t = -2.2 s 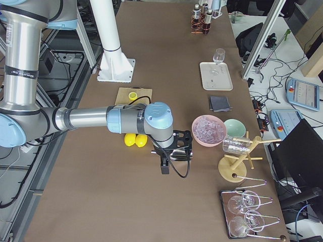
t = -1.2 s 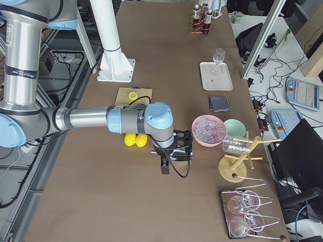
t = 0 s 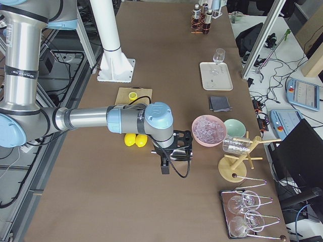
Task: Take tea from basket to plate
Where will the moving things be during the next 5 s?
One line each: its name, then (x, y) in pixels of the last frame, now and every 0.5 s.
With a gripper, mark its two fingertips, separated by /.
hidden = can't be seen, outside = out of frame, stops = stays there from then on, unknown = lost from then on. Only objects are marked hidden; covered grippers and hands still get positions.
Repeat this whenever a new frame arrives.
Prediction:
copper wire basket: (200, 22) (199, 19) (198, 16) (196, 15) (192, 24) (188, 33) (183, 44) (173, 52) (171, 57) (169, 62) (169, 64)
tea bottle with white cap: (207, 22) (206, 20) (205, 18) (204, 17) (199, 27) (194, 37) (190, 48) (180, 58) (178, 62) (176, 67) (176, 68)
tea bottle with white cap: (196, 17) (195, 15) (193, 13) (192, 12) (188, 20) (184, 29) (179, 41) (169, 48) (167, 54) (165, 59) hidden
tea bottle with white cap: (204, 15) (203, 12) (202, 10) (201, 9) (198, 16) (196, 24) (191, 36) (181, 43) (180, 48) (178, 52) hidden
robot's left gripper: outside outside outside outside outside (197, 7)/(194, 7) (190, 18)/(187, 18) (181, 29)/(178, 29) (175, 35)/(171, 35) (173, 38)/(170, 38) (172, 38)/(169, 38)
robot's right gripper: (167, 152)/(167, 171) (167, 152)/(167, 171) (167, 152)/(167, 171) (167, 152)/(167, 171) (167, 152)/(167, 171) (167, 152)/(167, 171) (167, 152)/(167, 171) (167, 152)/(167, 171) (172, 147)/(174, 164) (186, 120)/(194, 134) (193, 83)/(203, 93)

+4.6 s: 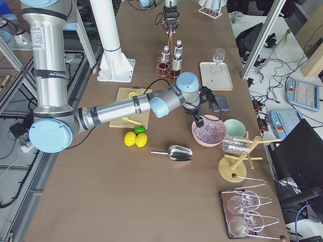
robot's right gripper: (189, 113)/(198, 126) (193, 78)/(203, 88) (191, 61)/(200, 70) (190, 53)/(199, 61) (185, 51)/(193, 60) (179, 48)/(186, 57) (175, 50)/(182, 58) (174, 52)/(181, 59) (176, 54)/(181, 59) stops

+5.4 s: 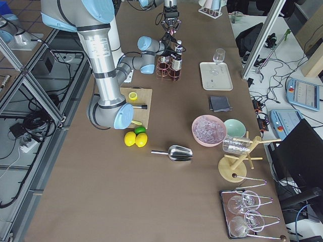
tea bottle with white cap: (176, 68) (179, 62) (182, 57) (188, 57) (198, 63) (213, 69) (222, 72) (224, 72) (221, 73) stops
robot's right gripper: (178, 54)/(180, 57) (177, 46)/(179, 49) (183, 40)/(186, 43) (192, 39)/(195, 42) (205, 49)/(208, 52) (219, 58)/(222, 61) (231, 56)/(234, 60) (229, 58)/(231, 61) (226, 60)/(228, 63) (224, 61)/(226, 64) (222, 58)/(226, 65)

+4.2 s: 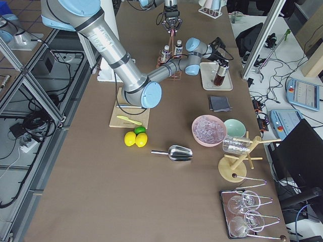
copper wire basket: (169, 64) (171, 62) (173, 61) (176, 58) (184, 47) (191, 36) (195, 28) (198, 19) (199, 15) stops
tea bottle with white cap: (165, 60) (166, 58) (168, 57) (171, 54) (179, 43) (186, 32) (190, 23) (193, 15) (195, 11) stops
tea bottle with white cap: (178, 53) (179, 52) (181, 51) (183, 49) (190, 38) (196, 28) (200, 20) (203, 11) (204, 8) stops
robot's left gripper: (175, 37)/(172, 38) (175, 37)/(172, 38) (176, 36)/(173, 37) (180, 30)/(177, 31) (188, 21)/(185, 22) (197, 8)/(194, 9) outside outside outside outside outside
robot's right gripper: (225, 61)/(227, 64) (223, 60)/(226, 65) (220, 56)/(226, 65) (217, 53)/(223, 61) (206, 58)/(211, 67) (195, 87)/(197, 96) (190, 110)/(194, 122) (184, 136)/(189, 152) (180, 148)/(184, 165) (179, 148)/(183, 165) (174, 152)/(177, 170)

